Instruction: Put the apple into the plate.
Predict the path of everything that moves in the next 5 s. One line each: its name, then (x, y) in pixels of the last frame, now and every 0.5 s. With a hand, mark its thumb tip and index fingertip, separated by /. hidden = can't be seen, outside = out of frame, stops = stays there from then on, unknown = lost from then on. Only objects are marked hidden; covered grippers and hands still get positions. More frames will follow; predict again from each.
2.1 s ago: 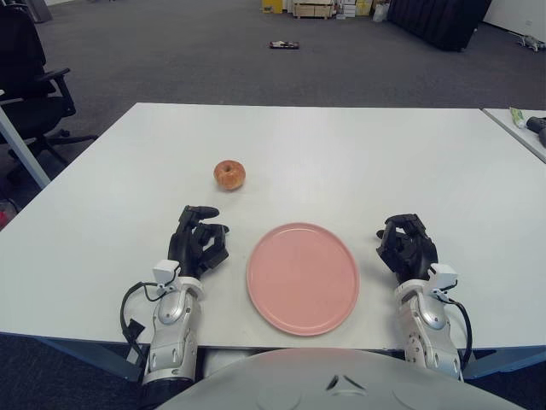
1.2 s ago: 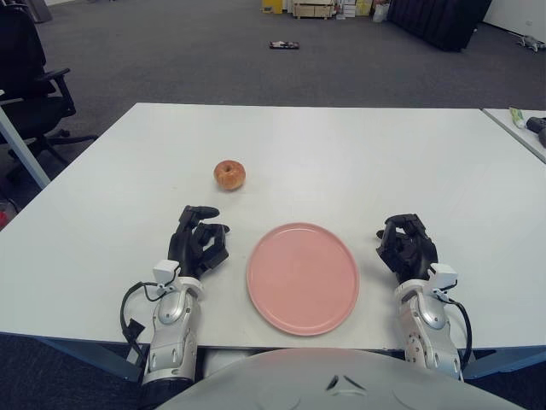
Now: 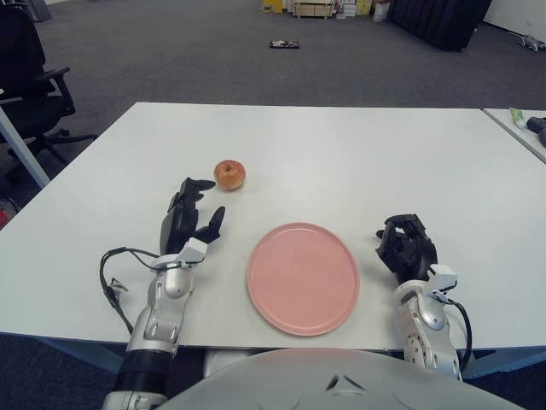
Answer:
hand on the left: (224, 208)/(214, 184) (243, 193)/(210, 147) (253, 179)/(211, 124) (260, 172)/(222, 118) (265, 172)/(233, 120) (261, 176)/(232, 127) (255, 181)/(228, 134) (247, 182)/(220, 140) (245, 184)/(223, 145) (248, 187)/(234, 149) (253, 181)/(245, 141)

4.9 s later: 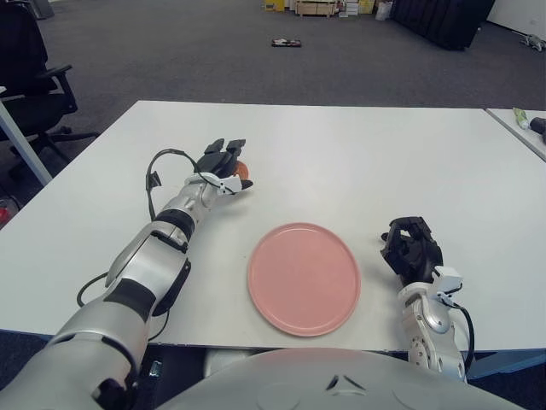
hand on the left: (253, 183)/(244, 143) (257, 175)/(250, 132) (262, 171)/(257, 128) (257, 177)/(252, 136) (249, 186)/(243, 148) (247, 188)/(241, 152) (248, 188)/(242, 153) (247, 190)/(243, 154) (244, 191)/(244, 155) (241, 193)/(245, 156) (238, 196)/(245, 161)
hand on the right: (395, 227)/(390, 225) (396, 228)/(391, 225) (397, 229)/(392, 226) (399, 229)/(394, 227) (400, 230)/(396, 228) (402, 231)/(398, 229) (406, 232)/(401, 230) (409, 233)/(404, 231) (410, 234)/(405, 231) (412, 234)/(407, 231) (416, 234)/(410, 231)

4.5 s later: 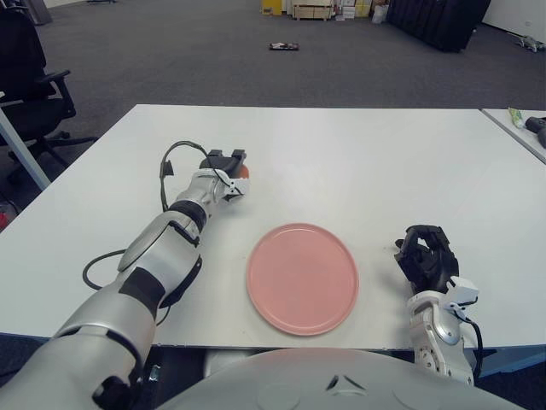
red-yellow apple: (234, 176) (233, 178) (232, 180) (229, 183) (229, 182) (230, 181) (231, 180) (235, 177) (247, 167) (264, 167) (283, 203)
hand on the left: (241, 193)/(245, 156) (238, 196)/(245, 161) (235, 199)/(246, 166) (235, 200)/(245, 168) (235, 197)/(241, 167) (237, 195)/(240, 166) (241, 195)/(241, 165) (245, 191)/(245, 161) (256, 185)/(260, 150) (270, 190)/(282, 153) (280, 227)/(310, 198)

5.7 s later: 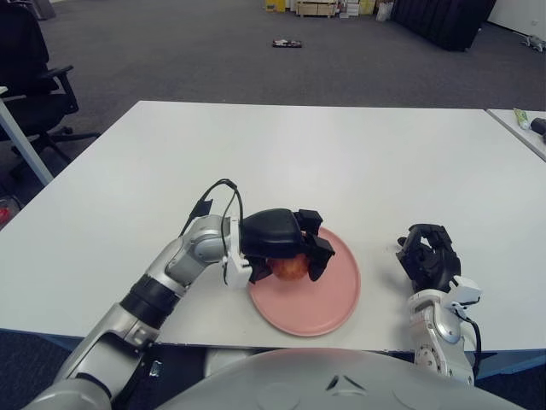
red-yellow apple: (289, 258) (297, 266) (301, 266) (301, 271) (300, 278) (303, 277) (310, 263) (322, 252) (336, 257) (336, 264) (329, 251)
hand on the left: (272, 271)/(313, 278) (275, 281)/(319, 289) (272, 284)/(323, 289) (274, 294)/(335, 282) (276, 305)/(349, 274) (278, 297)/(350, 250) (278, 259)/(331, 203) (267, 233)/(305, 160) (240, 220)/(258, 138) (227, 207)/(219, 153) (222, 196)/(218, 174)

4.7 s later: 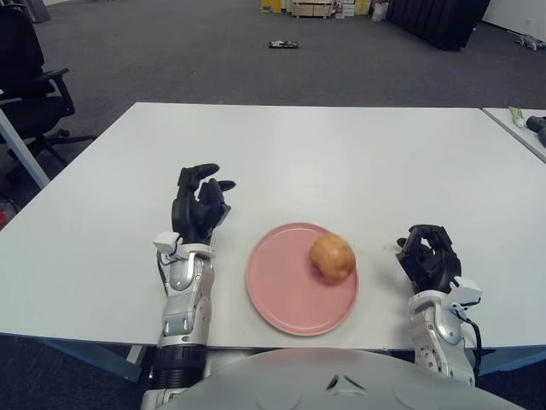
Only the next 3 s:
red-yellow apple: (332, 258) (327, 246) (323, 249) (327, 258) (328, 264) (324, 263) (321, 262)
hand on the left: (229, 208)/(218, 167) (218, 188)/(218, 179) (223, 197)/(223, 188) (228, 206)/(228, 197) (231, 210)/(230, 201) stops
hand on the right: (415, 232)/(409, 230) (414, 232)/(409, 230) (414, 232)/(409, 229) (413, 231)/(408, 228) (409, 231)/(404, 228) (405, 231)/(400, 228) (400, 231)/(395, 228)

